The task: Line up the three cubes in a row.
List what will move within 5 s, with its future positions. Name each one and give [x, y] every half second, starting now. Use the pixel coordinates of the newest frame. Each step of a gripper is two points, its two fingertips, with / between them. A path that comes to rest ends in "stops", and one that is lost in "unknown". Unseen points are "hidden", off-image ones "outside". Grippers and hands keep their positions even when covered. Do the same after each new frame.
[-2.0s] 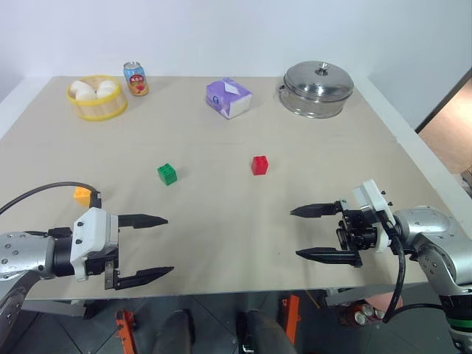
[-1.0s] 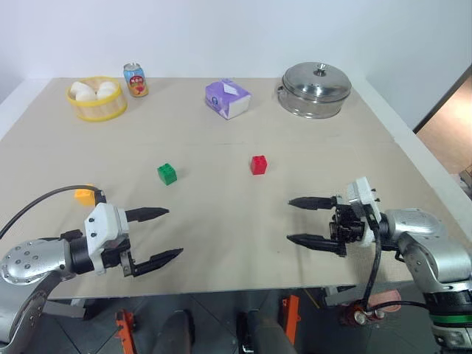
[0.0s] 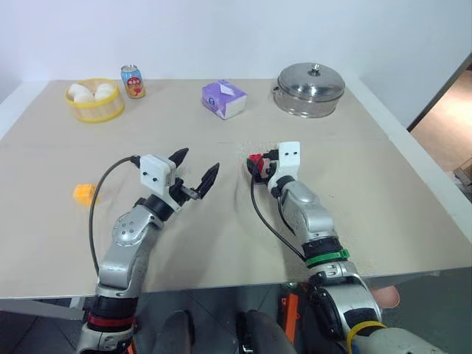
red cube: [256, 164] [262, 185] [269, 211] [268, 218] stops
green cube: hidden hidden [160, 174] [160, 174] [160, 174] [160, 174] [162, 173] [167, 176] [189, 194] [211, 212] [224, 224]
left gripper: [188, 148]/[219, 163] [194, 167]/[219, 190] [200, 194]/[216, 227] [201, 212]/[212, 250] [191, 204]/[203, 239] [155, 161]/[176, 178] [158, 162]/[176, 177] [165, 172]/[180, 180] [188, 188]/[201, 200] [211, 204]/[221, 220] [227, 214]/[234, 235]
right gripper: [260, 157]/[248, 160] [262, 178]/[252, 186] [266, 204]/[260, 220] [261, 210]/[260, 230] [250, 202]/[252, 226] [229, 161]/[228, 193] [225, 156]/[220, 189] [232, 156]/[226, 188] [244, 169]/[241, 202] [256, 182]/[256, 216] [264, 189]/[265, 225]

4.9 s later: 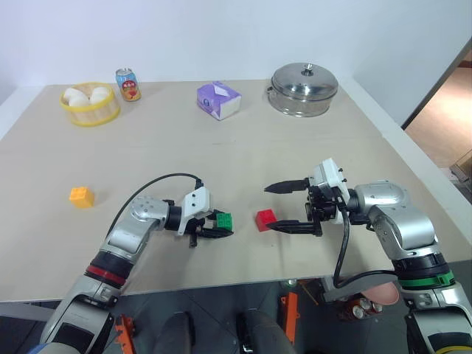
yellow cube: [81, 197] [81, 197] hidden [79, 198] [77, 198] [77, 198] [135, 201] [174, 222] [179, 227] [176, 228] [175, 228]
left gripper: [225, 213]/[234, 232] [217, 211]/[223, 235] [136, 185]/[161, 199] [73, 176]/[109, 179] [59, 189]/[95, 187] [65, 196]/[89, 192] [128, 195]/[146, 201] [174, 212]/[182, 228] [182, 216]/[186, 238] [182, 217]/[185, 244] [175, 204]/[180, 233]
right gripper: [264, 190]/[265, 225] [258, 185]/[258, 220] [228, 166]/[225, 202] [201, 153]/[197, 190] [195, 154]/[193, 193] [195, 153]/[193, 192] [221, 152]/[225, 193] [252, 176]/[260, 217] [262, 181]/[268, 221] [266, 180]/[271, 219] [274, 173]/[275, 210]

